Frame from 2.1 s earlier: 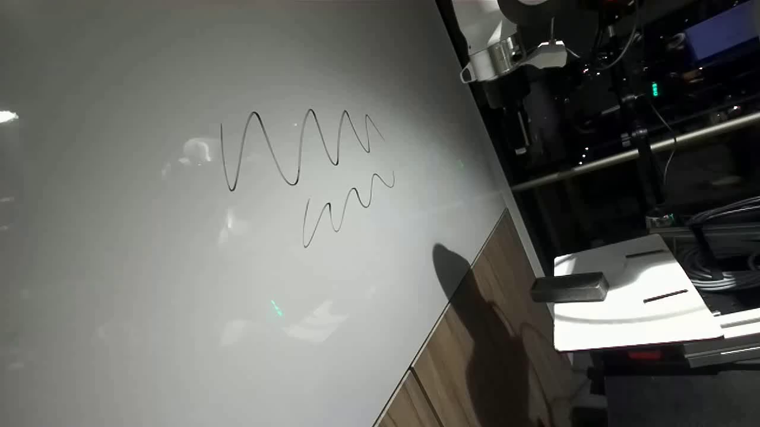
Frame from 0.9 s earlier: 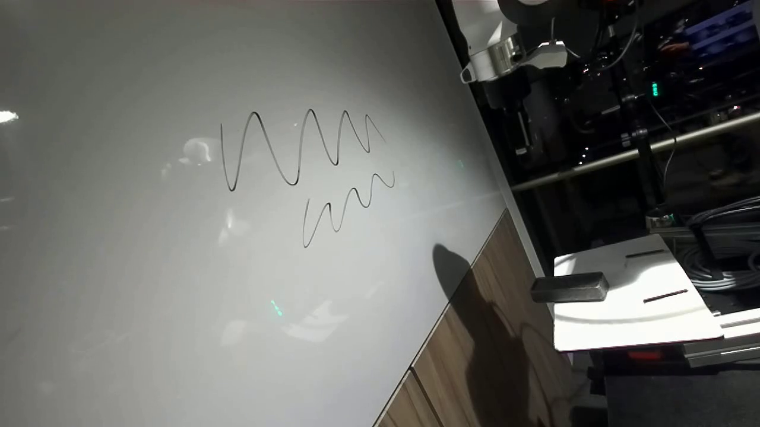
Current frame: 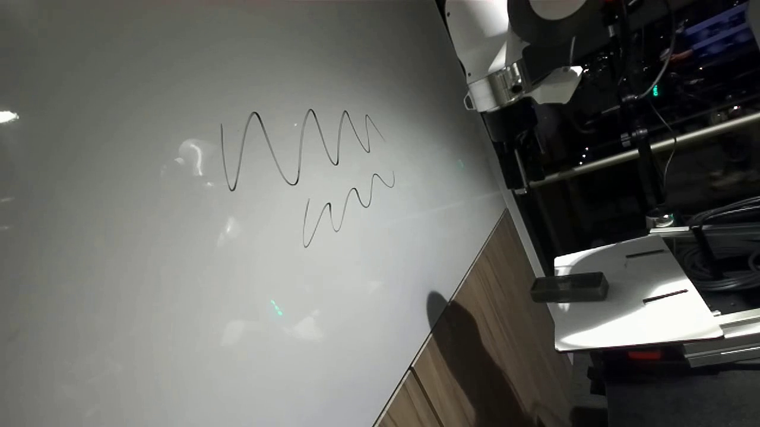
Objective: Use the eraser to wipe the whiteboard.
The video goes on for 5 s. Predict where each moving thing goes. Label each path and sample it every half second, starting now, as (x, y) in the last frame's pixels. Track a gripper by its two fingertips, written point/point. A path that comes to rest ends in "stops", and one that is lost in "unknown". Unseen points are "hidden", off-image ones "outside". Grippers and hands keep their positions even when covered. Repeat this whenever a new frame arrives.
black whiteboard eraser: (570, 287) (570, 287) (570, 287) (570, 287) (570, 287) (552, 286) (493, 251) (390, 190) (298, 154) (217, 140) (224, 171)
gripper: (537, 181)/(528, 204) (549, 218)/(539, 244) (560, 252)/(551, 279) (567, 268)/(564, 297) (568, 277)/(566, 301) (556, 282)/(555, 299) (498, 245)/(495, 260) (397, 184)/(388, 195) (307, 150)/(291, 158) (223, 126)/(198, 135) (242, 179)/(225, 197)

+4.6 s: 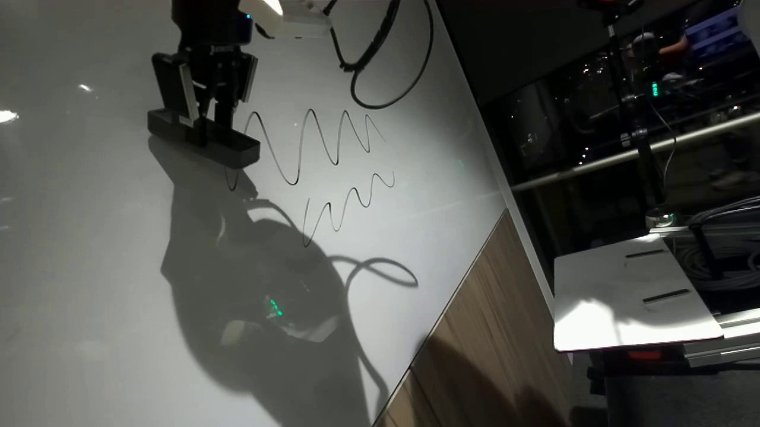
black whiteboard eraser: (203, 139) (229, 179) (255, 175) (280, 148) (286, 131) (266, 134) (240, 142) (214, 150) (233, 148) (291, 136) (355, 122)
gripper: (220, 133)/(196, 144) (247, 185)/(231, 203) (263, 178)/(248, 195) (294, 140)/(280, 153) (304, 127)/(289, 139) (269, 120)/(251, 132) (236, 95)/(210, 102) (211, 133)/(183, 142) (239, 156)/(217, 169) (304, 135)/(288, 146) (365, 116)/(354, 126)

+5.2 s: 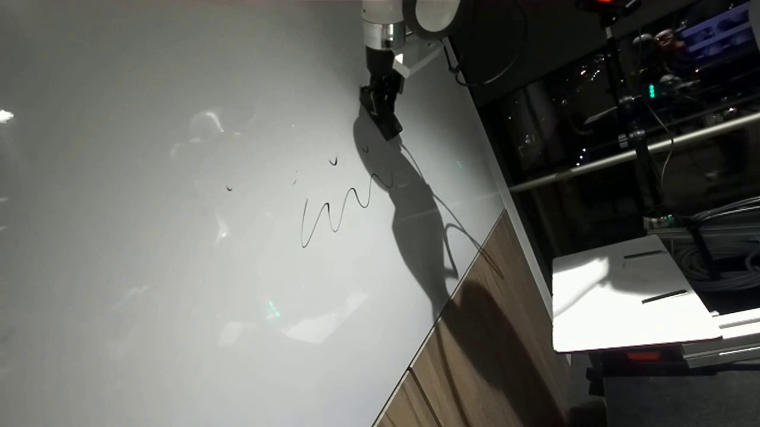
black whiteboard eraser: (381, 116) (403, 117) (363, 122) (356, 120) (359, 122) (374, 120) (378, 126) (378, 133) (326, 153) (277, 180) (272, 191)
gripper: (388, 111)/(377, 121) (410, 113)/(399, 120) (373, 120)/(359, 125) (364, 122)/(349, 126) (367, 120)/(354, 126) (377, 119)/(366, 125) (404, 117)/(394, 124) (391, 126)/(380, 133) (339, 150)/(324, 157) (287, 177)/(267, 186) (286, 187)/(268, 197)

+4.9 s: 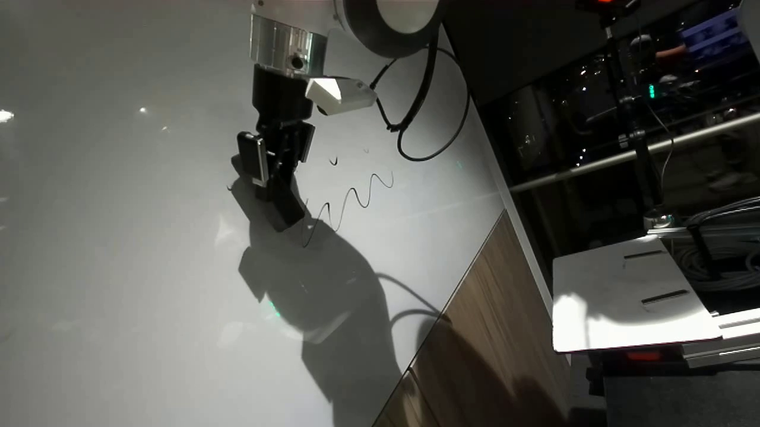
black whiteboard eraser: (268, 192) (283, 187) (334, 166) (387, 145) (404, 153) (388, 175) (380, 184) (372, 198) (372, 199) (391, 186) (396, 182)
gripper: (283, 188)/(264, 199) (294, 182)/(278, 193) (344, 155)/(331, 165) (395, 140)/(385, 149) (413, 146)/(404, 154) (396, 172)/(385, 180) (388, 180)/(377, 188) (378, 195)/(368, 205) (378, 196)/(369, 206) (396, 183)/(388, 192) (407, 172)/(400, 182)

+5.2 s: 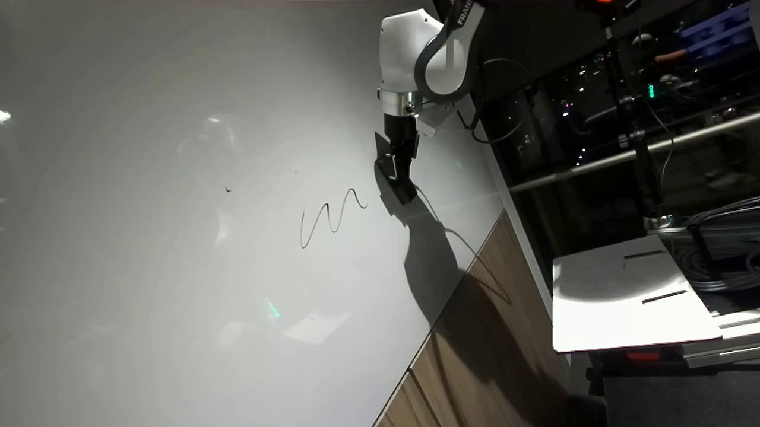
black whiteboard eraser: (397, 181) (342, 214) (284, 251) (277, 258) (311, 233) (362, 197) (398, 186) (454, 211) (520, 237) (552, 253) (583, 269)
gripper: (403, 176)/(395, 186) (352, 207)/(340, 218) (293, 250)/(275, 267) (289, 249)/(274, 266) (321, 229)/(310, 244) (374, 189)/(365, 201) (398, 171)/(390, 181) (453, 208)/(450, 220) (539, 231)/(543, 247) (592, 257)/(599, 274) (597, 262)/(604, 280)

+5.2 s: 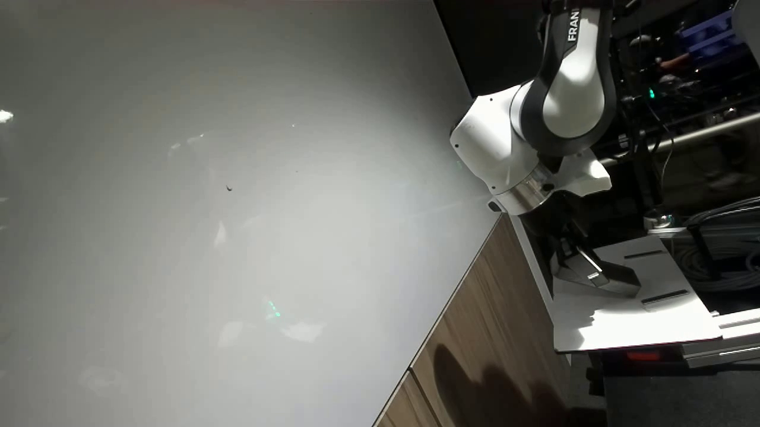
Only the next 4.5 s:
black whiteboard eraser: (596, 275) (590, 303) (590, 305) (590, 305) (590, 305) (588, 304) (574, 291) (560, 268) (565, 272) (566, 280)
gripper: (595, 264)/(602, 282) (580, 256)/(591, 286) (563, 268)/(577, 295) (556, 275)/(580, 298) (561, 287)/(592, 309) (573, 304)/(593, 317) (553, 291)/(568, 305) (547, 264)/(552, 278) (555, 268)/(554, 284) (557, 273)/(555, 296)

